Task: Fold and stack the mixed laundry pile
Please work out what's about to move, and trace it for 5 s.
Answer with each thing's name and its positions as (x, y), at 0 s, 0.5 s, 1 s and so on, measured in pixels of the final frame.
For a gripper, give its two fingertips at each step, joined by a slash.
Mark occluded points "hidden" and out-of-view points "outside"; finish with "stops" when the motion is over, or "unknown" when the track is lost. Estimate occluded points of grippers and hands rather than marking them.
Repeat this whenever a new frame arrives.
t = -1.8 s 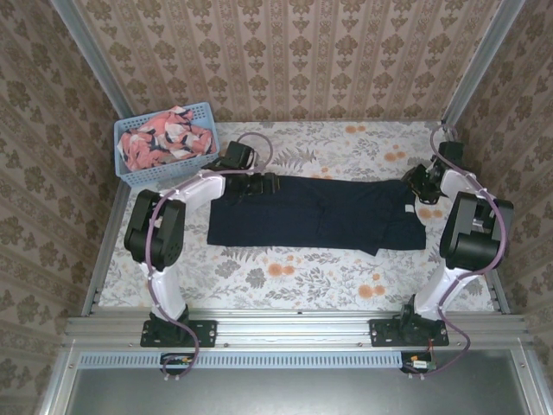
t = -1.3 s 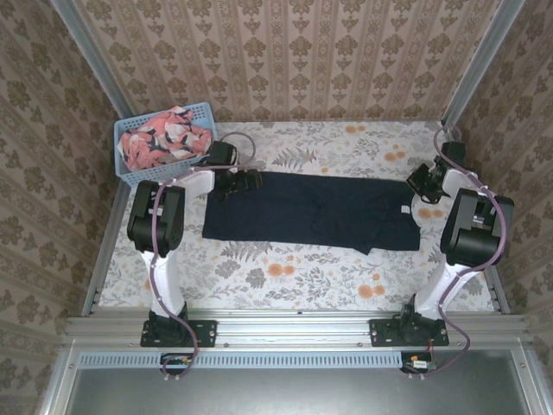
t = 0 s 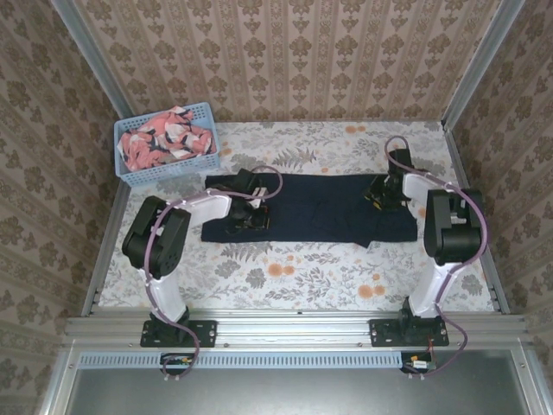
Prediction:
dark navy T-shirt: (309, 208) (299, 214) (299, 214) (305, 214) (336, 219) (342, 220) (341, 219) (340, 219) (340, 219) (338, 217) (334, 214)
robot's left gripper: (264, 226)/(264, 226) (319, 248)/(334, 248) (278, 185)/(294, 183) (266, 219)/(278, 218) (320, 232)/(336, 230) (305, 162)/(323, 159) (301, 167)/(317, 162) (274, 156)/(289, 149) (325, 157)/(325, 157) (301, 151)/(302, 151) (297, 150)/(297, 150)
robot's right gripper: (367, 197)/(374, 203) (341, 152)/(349, 158) (363, 158)/(372, 165) (356, 175)/(364, 181) (347, 143)/(354, 150) (349, 166)/(359, 172) (348, 215)/(358, 220) (340, 242)/(352, 244) (347, 247)/(356, 250) (339, 274)/(348, 276) (335, 287)/(346, 289)

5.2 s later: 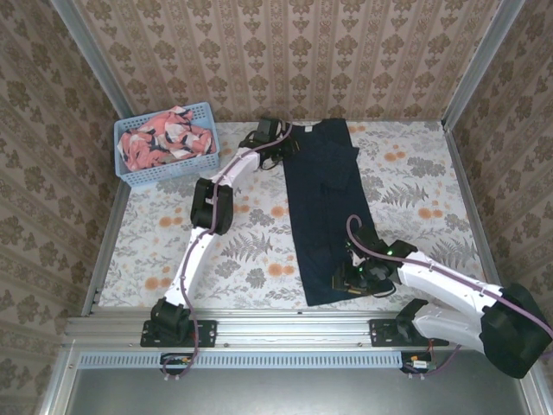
dark navy T-shirt: (333, 213) (331, 211) (330, 209) (328, 209) (326, 209) (325, 209) (325, 209) (323, 208) (320, 207) (320, 207) (314, 214)
robot's left gripper: (295, 149)/(295, 149) (291, 148)/(291, 148) (291, 148)/(291, 148) (285, 148)/(294, 142) (269, 168)/(284, 163) (309, 244)/(314, 244) (310, 261)/(315, 261) (306, 259)/(310, 259) (293, 250)/(308, 249) (300, 213)/(313, 211) (293, 224)/(308, 222)
robot's right gripper: (337, 287)/(349, 289) (340, 290)/(341, 290) (351, 293)/(351, 293) (339, 277)/(352, 281) (320, 204)/(329, 206) (307, 183)/(316, 186) (309, 177)/(313, 179) (317, 167)/(317, 167) (315, 170)/(327, 175) (339, 212)/(349, 215) (331, 240)/(344, 243)

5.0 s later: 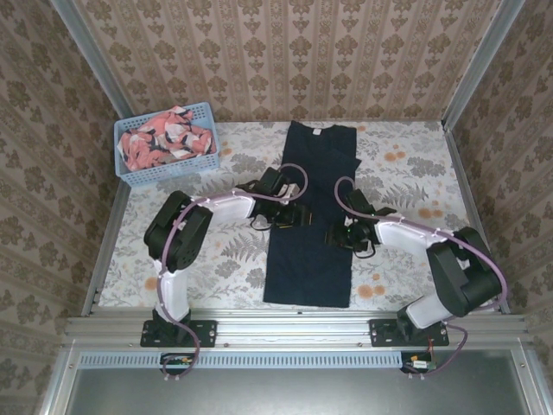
dark navy T-shirt: (314, 214) (309, 215) (309, 215) (309, 215) (310, 215) (311, 212) (314, 192) (314, 185) stops
robot's left gripper: (292, 224)/(308, 222) (261, 248)/(286, 248) (246, 282)/(262, 281) (250, 290)/(261, 289) (260, 292)/(265, 292) (281, 280)/(281, 280) (286, 224)/(286, 224) (285, 192)/(286, 192) (275, 177)/(296, 167) (279, 163)/(291, 160) (284, 170)/(297, 169)
robot's right gripper: (331, 240)/(344, 244) (344, 271)/(361, 277) (328, 300)/(344, 304) (334, 299)/(344, 303) (335, 299)/(338, 301) (322, 287)/(322, 287) (330, 245)/(330, 245) (340, 211)/(340, 211) (339, 178)/(359, 194) (338, 169)/(357, 176) (337, 184)/(347, 187)

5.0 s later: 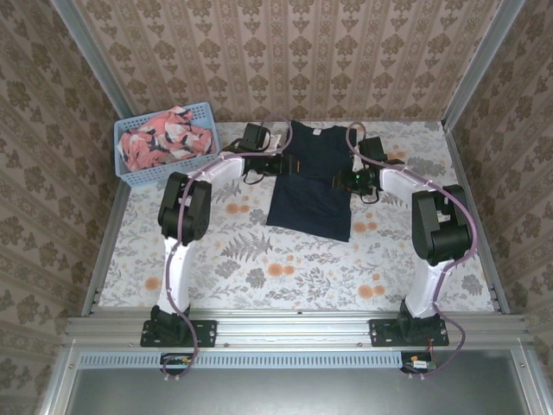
dark navy T-shirt: (313, 182) (313, 182) (313, 181) (313, 180) (313, 180) (312, 181) (308, 199) (308, 207) stops
robot's left gripper: (284, 170)/(297, 169) (290, 174)/(292, 174) (284, 168)/(285, 168) (256, 183)/(280, 180) (263, 211)/(279, 208) (273, 216)/(273, 216) (280, 247)/(280, 247) (254, 254)/(280, 251) (263, 267)/(280, 260) stops
robot's right gripper: (337, 184)/(347, 187) (335, 188)/(340, 189) (350, 179)/(350, 179) (340, 182)/(365, 192) (334, 227)/(351, 233) (339, 227)/(342, 229) (349, 242)/(351, 243) (343, 247)/(369, 259) (342, 259)/(351, 266) (345, 257)/(356, 265) (350, 262)/(356, 266)

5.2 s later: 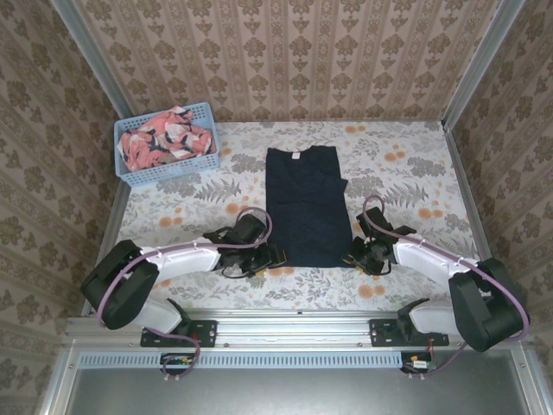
dark navy T-shirt: (308, 207) (307, 207) (306, 206) (304, 204) (304, 203) (308, 216) (310, 201) (314, 181) stops
robot's left gripper: (266, 268)/(282, 261) (265, 266)/(280, 257) (265, 267)/(280, 257) (271, 261)/(271, 261) (268, 259)/(268, 259) (265, 262)/(265, 262) (263, 220)/(263, 220) (275, 138)/(297, 125) (257, 159)/(278, 150) (263, 185)/(279, 179) (274, 188)/(279, 186)
robot's right gripper: (346, 260)/(356, 266) (348, 261)/(355, 266) (346, 259)/(346, 259) (337, 252)/(338, 252) (340, 249)/(340, 249) (345, 269)/(345, 269) (348, 238)/(349, 238) (357, 138)/(376, 157) (352, 156)/(374, 172) (342, 194)/(355, 202) (343, 200)/(346, 203)

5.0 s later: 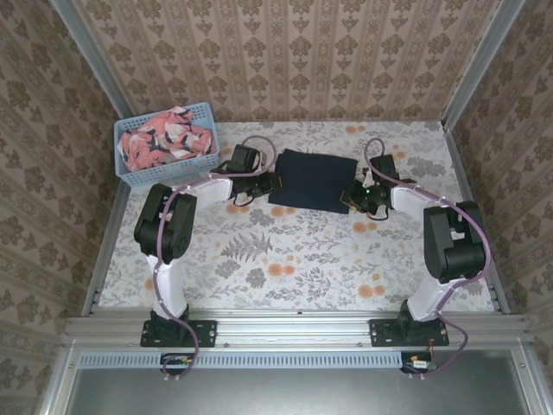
dark navy T-shirt: (314, 182) (312, 190) (311, 197) (311, 197) (310, 197) (305, 198) (311, 198) (346, 199) (357, 201) (387, 178) (398, 169)
robot's left gripper: (274, 187)/(279, 185) (272, 195)/(273, 195) (260, 211)/(275, 206) (295, 186)/(295, 186) (291, 199)/(291, 199) (257, 184)/(275, 179) (269, 204)/(275, 202) (320, 202)/(328, 198) (248, 186)/(270, 175) (209, 175)/(234, 164) (176, 163)/(202, 150)
robot's right gripper: (343, 200)/(347, 203) (347, 207)/(347, 207) (350, 202)/(361, 207) (331, 195)/(333, 195) (330, 201)/(334, 203) (336, 197)/(353, 202) (338, 202)/(356, 207) (349, 201)/(367, 205) (340, 211)/(360, 214) (370, 187)/(389, 192) (382, 181)/(405, 183)

